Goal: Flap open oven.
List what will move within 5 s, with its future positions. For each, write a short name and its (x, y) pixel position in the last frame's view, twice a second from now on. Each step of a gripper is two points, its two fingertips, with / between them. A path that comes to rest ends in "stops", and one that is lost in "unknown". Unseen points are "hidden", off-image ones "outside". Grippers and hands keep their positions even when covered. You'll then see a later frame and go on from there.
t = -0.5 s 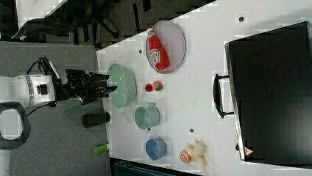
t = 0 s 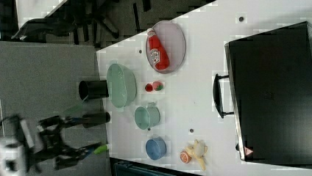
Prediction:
oven door with black handle: (229, 97) (229, 97) (229, 97) (229, 97) (229, 97) (229, 97) (229, 97) (229, 97) (229, 97) (226, 96) (222, 95)
robot gripper: (84, 120)/(101, 144) (100, 122)/(110, 138) (115, 125)/(119, 131) (143, 121)/(143, 125) (175, 115)/(172, 117) (206, 105)/(203, 107) (222, 99)/(218, 102) (229, 97)/(225, 99) (232, 98)/(227, 99) (226, 97)/(222, 98) (216, 96)/(213, 96)

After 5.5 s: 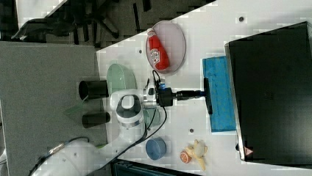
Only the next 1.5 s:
robot gripper: (209, 93)/(207, 94) (211, 94)/(209, 95) (194, 91)/(191, 92) (169, 86)/(166, 88)

